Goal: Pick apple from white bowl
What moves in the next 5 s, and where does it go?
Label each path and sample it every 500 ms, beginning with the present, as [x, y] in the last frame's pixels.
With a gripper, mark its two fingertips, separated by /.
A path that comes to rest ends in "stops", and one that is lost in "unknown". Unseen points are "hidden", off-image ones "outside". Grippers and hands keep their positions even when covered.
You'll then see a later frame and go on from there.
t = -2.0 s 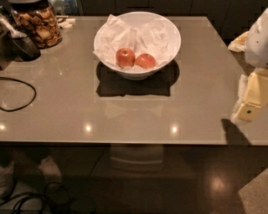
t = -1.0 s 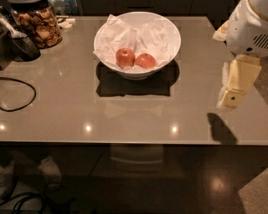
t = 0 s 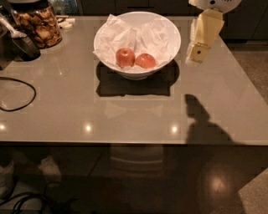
robot gripper: [192, 64]/[195, 22] [182, 59]/[186, 19] [172, 54]/[175, 15] [162, 49]/[165, 13] [156, 46]/[160, 12] [154, 47]/[158, 14] [151, 49]/[156, 19] [150, 53]/[155, 24] [148, 56]/[153, 29] [147, 59]/[152, 34] [145, 61]/[151, 36]

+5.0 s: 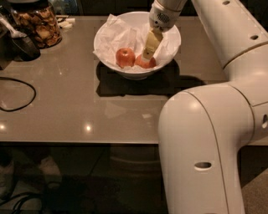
robot gripper: [145, 61]/[151, 36] [145, 61]/[151, 37] [144, 64]/[150, 41] [144, 67]/[149, 43] [143, 69]/[148, 46] [143, 70]/[148, 47] [143, 70]/[147, 48] [143, 71]/[147, 50] [144, 72]/[148, 52] [144, 70]/[146, 59] [143, 69]/[146, 61]

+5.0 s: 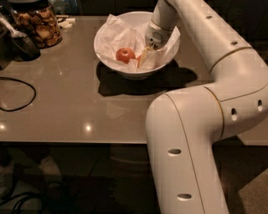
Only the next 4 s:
red apple: [146, 62] [146, 61] [145, 58] [143, 55] [142, 53] [142, 49] [144, 43] [140, 39] [138, 36]
robot gripper: [143, 69]/[146, 61] [142, 68]/[146, 60] [142, 66]/[146, 56] [139, 64]/[144, 53] [138, 61]/[143, 50] [138, 58]/[143, 46] [139, 52]/[144, 40] [135, 50]/[141, 37] [134, 47]/[139, 33]

